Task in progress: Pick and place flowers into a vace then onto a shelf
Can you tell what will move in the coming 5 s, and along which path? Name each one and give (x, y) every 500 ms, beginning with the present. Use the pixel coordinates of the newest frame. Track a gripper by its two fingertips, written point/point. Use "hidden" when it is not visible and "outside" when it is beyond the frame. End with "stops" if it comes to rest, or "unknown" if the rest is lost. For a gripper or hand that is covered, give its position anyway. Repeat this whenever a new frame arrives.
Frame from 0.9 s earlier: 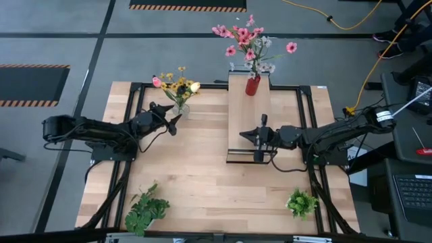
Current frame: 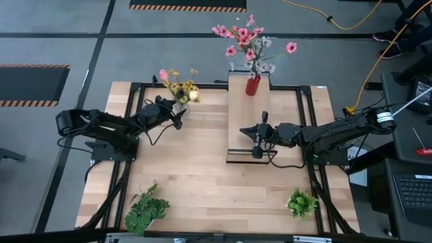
glass vase with yellow flowers and tulips: (181, 94) (181, 94) (181, 94) (184, 94) (186, 96) (189, 101) (196, 107) (209, 110) (216, 107) (234, 101) (240, 91)
robot's left gripper: (180, 101)/(187, 109) (180, 101)/(187, 110) (181, 99)/(187, 108) (181, 101)/(185, 106) (185, 104)/(187, 109) (185, 111)/(187, 117) (197, 113)/(198, 120) (212, 112)/(213, 120) (217, 113)/(217, 121) (237, 103)/(237, 110) (238, 102)/(239, 109)

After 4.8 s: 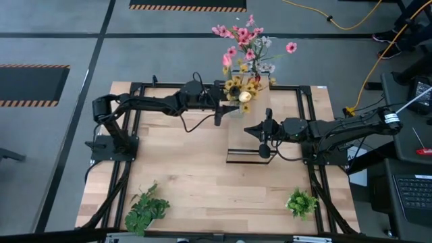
robot's left gripper: (238, 100)/(239, 107) (238, 103)/(238, 110) (238, 104)/(238, 112) (240, 104)/(240, 113) (239, 102)/(239, 111) (229, 104)/(229, 114) (202, 114)/(202, 115) (179, 124)/(179, 124) (171, 126)/(171, 126) stops

